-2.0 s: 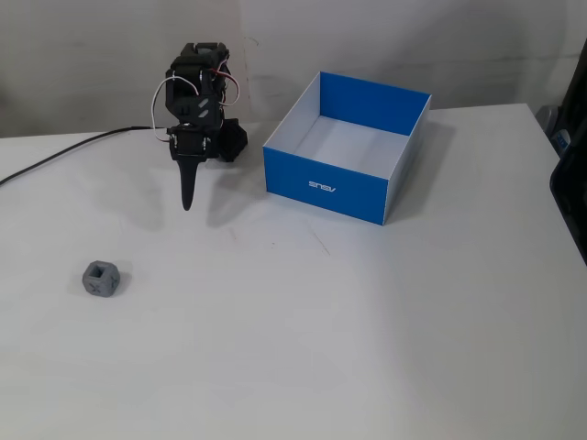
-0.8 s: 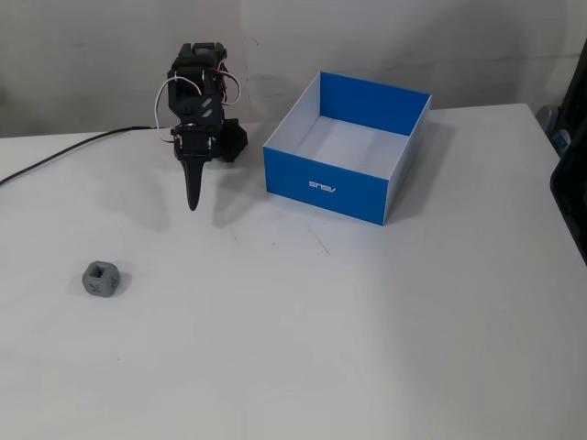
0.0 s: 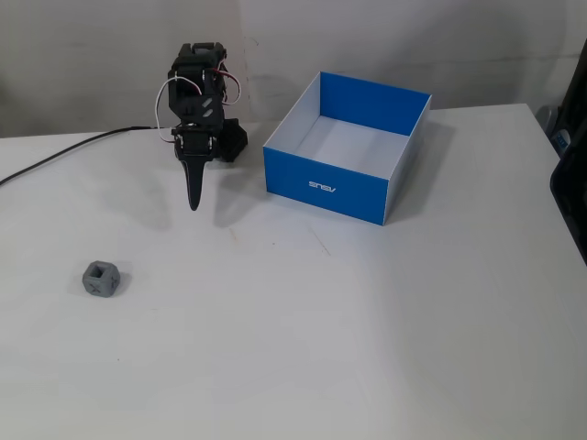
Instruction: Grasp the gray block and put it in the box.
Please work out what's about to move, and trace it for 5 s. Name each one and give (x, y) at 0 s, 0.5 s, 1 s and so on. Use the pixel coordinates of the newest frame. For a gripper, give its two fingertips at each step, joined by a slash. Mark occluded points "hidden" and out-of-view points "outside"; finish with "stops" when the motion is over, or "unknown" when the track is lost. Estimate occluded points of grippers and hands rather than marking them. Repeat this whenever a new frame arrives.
black robot gripper: (194, 210)/(194, 206) (185, 210)/(187, 206) (167, 197)/(170, 195) (143, 185)/(148, 183) (141, 202)/(155, 190) (122, 224)/(139, 206) (108, 237)/(132, 214) (90, 249)/(118, 223) (84, 261)/(113, 233) (80, 280)/(110, 249) (89, 281)/(115, 251)

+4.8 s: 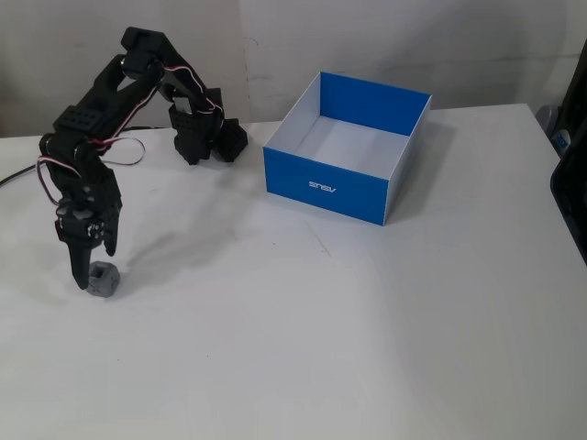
gray block: (102, 279) (113, 257) (124, 236) (167, 204) (256, 155) (293, 128) (319, 121) (337, 135) (343, 159) hidden hidden
black robot gripper: (83, 289)/(111, 256) (98, 270)/(121, 243) (114, 251)/(131, 230) (164, 218)/(169, 204) (265, 166)/(248, 156) (307, 135)/(281, 129) (334, 127)/(306, 124) (359, 126)/(324, 126) (373, 129)/(330, 130) (347, 140)/(321, 138) (274, 160)/(270, 157)

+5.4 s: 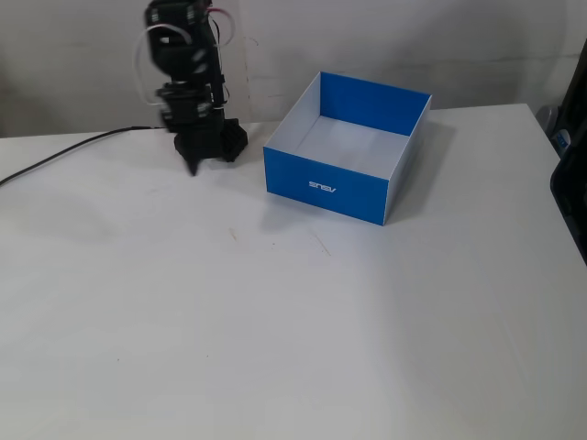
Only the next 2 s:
black robot gripper: (193, 175)/(194, 171) (176, 201)/(179, 197) (173, 223)/(175, 219) (197, 222)/(198, 217) (204, 218)/(205, 214)

